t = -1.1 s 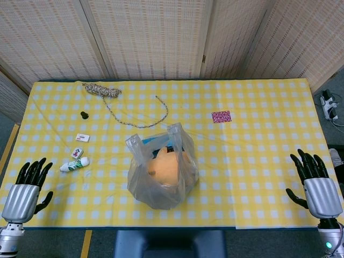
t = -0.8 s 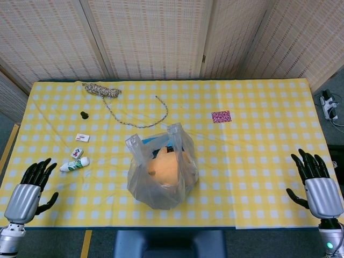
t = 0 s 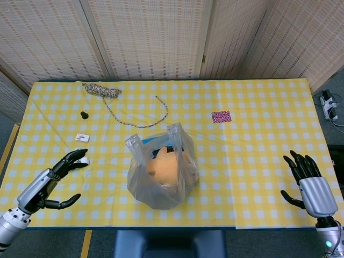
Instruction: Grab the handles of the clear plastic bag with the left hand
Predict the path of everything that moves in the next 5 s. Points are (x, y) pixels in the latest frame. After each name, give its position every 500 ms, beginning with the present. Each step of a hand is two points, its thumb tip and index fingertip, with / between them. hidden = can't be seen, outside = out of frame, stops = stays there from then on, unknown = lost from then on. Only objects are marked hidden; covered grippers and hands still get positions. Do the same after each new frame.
left robot hand: (80, 195)/(87, 150) (102, 190)/(112, 148) (114, 189)/(126, 148) (125, 191)/(138, 148) (131, 189)/(145, 147) (134, 187)/(150, 144) (142, 181)/(159, 141) (148, 180)/(165, 141) (152, 177)/(169, 139) (157, 175)/(173, 137) (162, 173)/(177, 134)
right robot hand: (282, 191)/(284, 156) (285, 191)/(289, 156) (285, 192)/(290, 156) (285, 191)/(290, 156) (286, 192)/(291, 156) (287, 192)/(292, 156) (286, 192)/(291, 156) (288, 192)/(293, 156) (288, 192)/(293, 156) (289, 192)/(294, 156) (291, 192)/(297, 156)

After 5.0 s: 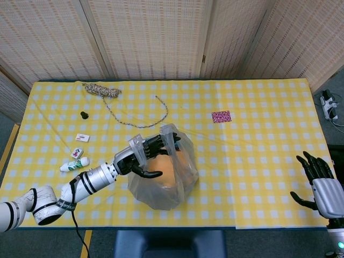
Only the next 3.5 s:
left robot hand: (162, 173)/(177, 134) (168, 172)/(184, 134) (173, 167)/(189, 130) (179, 174)/(196, 137) (184, 172)/(203, 138) (184, 170)/(195, 156) (170, 163)/(188, 147) (163, 157)/(182, 139)

